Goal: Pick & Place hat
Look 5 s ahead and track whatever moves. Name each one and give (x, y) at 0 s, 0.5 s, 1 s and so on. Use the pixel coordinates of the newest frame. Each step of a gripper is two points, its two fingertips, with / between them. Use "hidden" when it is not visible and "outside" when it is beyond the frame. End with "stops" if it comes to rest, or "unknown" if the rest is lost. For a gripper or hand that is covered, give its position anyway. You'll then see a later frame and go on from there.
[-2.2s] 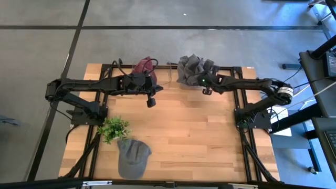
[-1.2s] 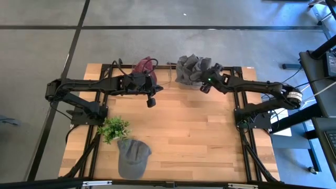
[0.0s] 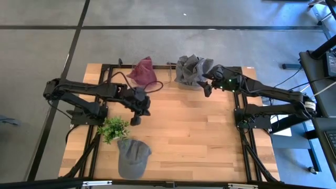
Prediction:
gray baseball cap: (133, 159) (133, 159) (133, 159) (133, 159) (133, 159) (133, 159) (133, 159) (133, 159) (142, 151) (150, 144) (162, 131)
robot's left gripper: (150, 115)/(150, 115) (145, 124)/(145, 124) (139, 142)/(139, 142) (135, 147)/(135, 148) (133, 140)/(132, 146) (131, 142)/(130, 149) (131, 140)/(132, 147) (129, 143)/(130, 148) (133, 145)/(133, 145) (145, 131)/(145, 131) (163, 116)/(163, 116)
robot's right gripper: (197, 81)/(202, 75) (193, 84)/(198, 79) (191, 92)/(194, 85) (191, 94)/(194, 87) (189, 94)/(193, 87) (187, 95)/(191, 88) (187, 95)/(191, 88) (187, 95)/(191, 88) (187, 96)/(190, 89) (187, 104)/(188, 97) (184, 102)/(185, 95)

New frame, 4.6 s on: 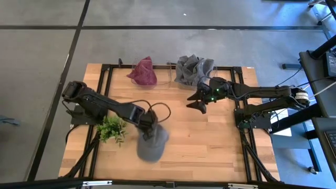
gray baseball cap: (152, 142) (164, 129) (176, 115) (179, 112) (180, 111) (181, 109) (196, 88) (202, 76) (203, 73) (204, 70) (205, 69)
robot's left gripper: (148, 128)/(148, 128) (166, 115)/(166, 115) (171, 108)/(171, 108) (173, 103)/(173, 103) (175, 103)/(175, 103) (175, 101)/(175, 103) (164, 89)/(165, 92) (161, 86)/(162, 90) (161, 86)/(162, 90) (162, 89)/(163, 93) (162, 90)/(164, 94)
robot's right gripper: (187, 106)/(188, 99) (185, 104)/(185, 97) (185, 105)/(184, 97) (180, 107)/(180, 100) (179, 104)/(179, 103) (182, 101)/(182, 101) (196, 81)/(196, 81) (211, 64)/(211, 64) (214, 62)/(214, 61) (214, 55)/(214, 54) (217, 56)/(217, 56)

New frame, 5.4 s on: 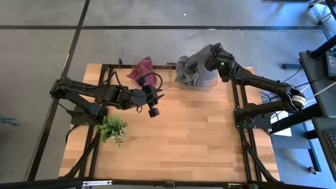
gray baseball cap: (205, 63) (204, 69) (206, 72) (205, 71) (205, 71) (205, 71) (205, 71) (205, 71) (205, 71) (210, 68) (212, 67)
robot's right gripper: (217, 48)/(217, 47) (214, 57)/(214, 57) (216, 65)/(216, 64) (217, 62)/(217, 58) (217, 62)/(218, 58) (217, 58)/(220, 54) (208, 65)/(211, 62) (204, 71)/(212, 66) (202, 71)/(209, 67) (205, 70)/(206, 69) (207, 69)/(207, 69)

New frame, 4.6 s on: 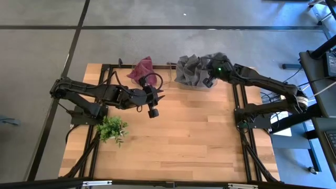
gray baseball cap: (212, 68) (212, 67) (211, 69) (212, 72) (216, 74) stops
clear plastic bin: (196, 76) (196, 76) (198, 77) (200, 78) (203, 79) stops
robot's left gripper: (163, 91)/(164, 95) (163, 91)/(164, 95) (163, 91)/(164, 95) (163, 91)/(164, 95) (162, 93)/(163, 96) (162, 93)/(164, 96) (149, 86)/(151, 89) (134, 92)/(135, 95) (127, 95)/(127, 98) (127, 98)/(127, 101) (130, 103)/(130, 106)
robot's right gripper: (206, 69)/(207, 69) (206, 72)/(206, 72) (202, 77)/(202, 77) (205, 81)/(205, 81) (208, 88)/(208, 88) (205, 86)/(208, 82) (201, 93)/(204, 88) (212, 114)/(212, 108) (213, 116)/(211, 110) (215, 114)/(214, 109) (215, 114)/(214, 108)

